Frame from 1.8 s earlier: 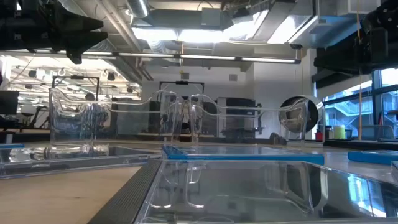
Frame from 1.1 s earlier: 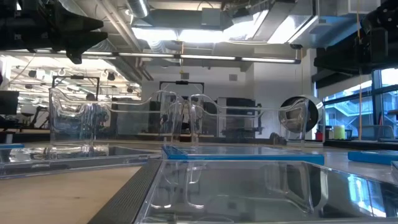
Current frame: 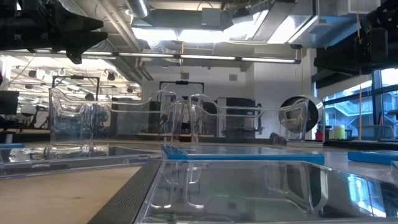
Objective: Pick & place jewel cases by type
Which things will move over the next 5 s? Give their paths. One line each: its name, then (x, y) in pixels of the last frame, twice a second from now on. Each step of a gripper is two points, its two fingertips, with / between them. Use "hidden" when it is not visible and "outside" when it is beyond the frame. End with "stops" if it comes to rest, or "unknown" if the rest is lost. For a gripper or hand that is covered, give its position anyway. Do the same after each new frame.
robot's left gripper: (107, 35)/(103, 25) (107, 35)/(103, 25) (107, 35)/(103, 25) (107, 34)/(103, 23) (109, 40)/(106, 29) (118, 37)/(115, 27) (149, 22)/(146, 13) (213, 35)/(211, 27) (247, 55)/(244, 51) (194, 86)/(185, 87) (173, 128)/(156, 136)
robot's right gripper: (314, 59)/(314, 62) (314, 59)/(314, 62) (315, 56)/(314, 61) (315, 55)/(314, 61) (315, 55)/(314, 62) (315, 55)/(314, 62) (313, 62)/(315, 69) (312, 59)/(313, 67) (314, 32)/(313, 41) (303, 58)/(300, 67) (304, 122)/(295, 122)

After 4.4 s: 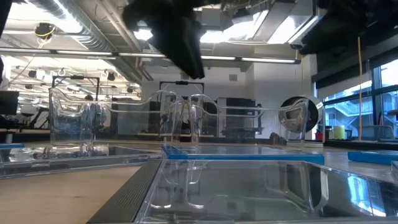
blue translucent jewel case: (235, 153) (235, 153) (235, 153) (235, 153) (239, 152) (238, 151) (239, 139) (241, 128) (241, 117) (232, 88) (200, 60)
robot's left gripper: (200, 80)/(193, 81) (175, 122)/(158, 128) (177, 136)/(162, 146) (176, 154)/(158, 164) (191, 155)/(171, 167) (195, 145)/(177, 158) (204, 125)/(188, 141) (207, 104)/(192, 123) (203, 92)/(194, 104) (199, 82)/(195, 88) (172, 15)/(170, 19)
robot's right gripper: (302, 41)/(300, 52) (307, 115)/(298, 115) (306, 144)/(296, 142) (305, 157)/(294, 152) (301, 161)/(290, 156) (302, 163)/(290, 158) (303, 164)/(290, 159) (301, 163)/(289, 158) (300, 162)/(287, 157) (299, 162)/(287, 157) (297, 160)/(285, 155)

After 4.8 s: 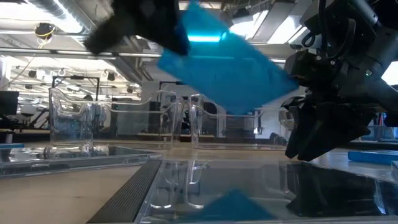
blue translucent jewel case: (224, 63) (164, 55) (122, 69) (114, 96) (122, 95) (131, 96) (129, 105) (129, 106) (129, 105) (129, 105) (133, 78)
robot's left gripper: (188, 46)/(186, 50) (132, 12)/(131, 14) (100, 57)/(99, 61) (97, 84)/(94, 88) (108, 80)/(106, 82) (118, 81)/(116, 84) (119, 79)/(115, 85) (120, 75)/(116, 81) (122, 76)/(117, 81) (120, 76)/(119, 77) (120, 35)/(119, 35)
robot's right gripper: (298, 161)/(286, 156) (295, 159)/(283, 154) (279, 151)/(270, 147) (259, 138)/(254, 137) stops

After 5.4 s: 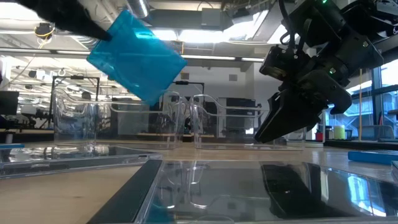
blue translucent jewel case: (136, 57) (137, 88) (133, 103) (124, 114) (120, 121) (122, 142) stops
robot's left gripper: (112, 39)/(112, 39) (114, 71)/(114, 71) (108, 92)/(108, 93) (108, 92)/(108, 92) (112, 81)/(111, 82) (119, 52)/(117, 48) (132, 50)/(126, 46) (131, 47)/(124, 42) (76, 81)/(67, 78) (29, 115)/(12, 117) (41, 115)/(23, 116)
robot's right gripper: (257, 137)/(253, 136) (256, 135)/(252, 134) (256, 135)/(252, 134) (256, 135)/(252, 134) (256, 135)/(252, 135) (256, 135)/(252, 135) (256, 135)/(252, 135) (245, 119)/(241, 121) (222, 92)/(216, 96) (177, 115)/(173, 113) (174, 115)/(172, 114)

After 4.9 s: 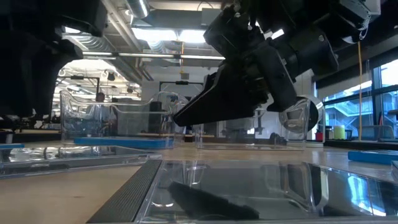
clear jewel case with black spine: (71, 158) (71, 158) (71, 158) (72, 158) (76, 158) (88, 159) (109, 159) (114, 159) (116, 159) stops
robot's left gripper: (42, 115)/(24, 116) (42, 115)/(12, 117) (12, 115)/outside (7, 137)/outside (19, 143)/outside (30, 147)/outside (58, 145)/(36, 152) (67, 144)/(50, 151) (66, 144)/(54, 150) (65, 145)/(54, 150) (78, 144)/(74, 145)
robot's right gripper: (173, 114)/(171, 113) (176, 120)/(174, 118) (177, 120)/(175, 118) (177, 120)/(175, 118) (177, 121)/(175, 119) (178, 124)/(176, 122) (200, 154)/(195, 147) (204, 156)/(198, 152) (218, 167)/(209, 164) (227, 174)/(216, 170) (230, 175)/(219, 172)

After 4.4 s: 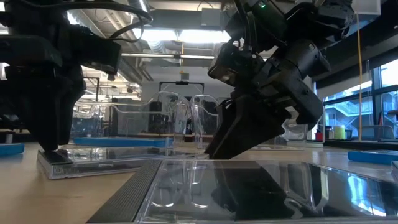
clear jewel case with black spine: (116, 159) (118, 160) (120, 160) (122, 160) (122, 160) (130, 160) stops
clear jewel case with black spine: (254, 194) (254, 194) (254, 194) (254, 194) (254, 194) (274, 196) (279, 197) (279, 197) (280, 197) stops
robot's left gripper: (63, 145)/(51, 151) (78, 144)/(73, 146) (83, 142)/(77, 145) (46, 148)/(24, 153) (49, 162)/(23, 175) (76, 162)/(60, 170) (77, 161)/(62, 169) (71, 164)/(54, 171) (72, 163)/(52, 171) (76, 156)/(53, 167) (77, 155)/(57, 165)

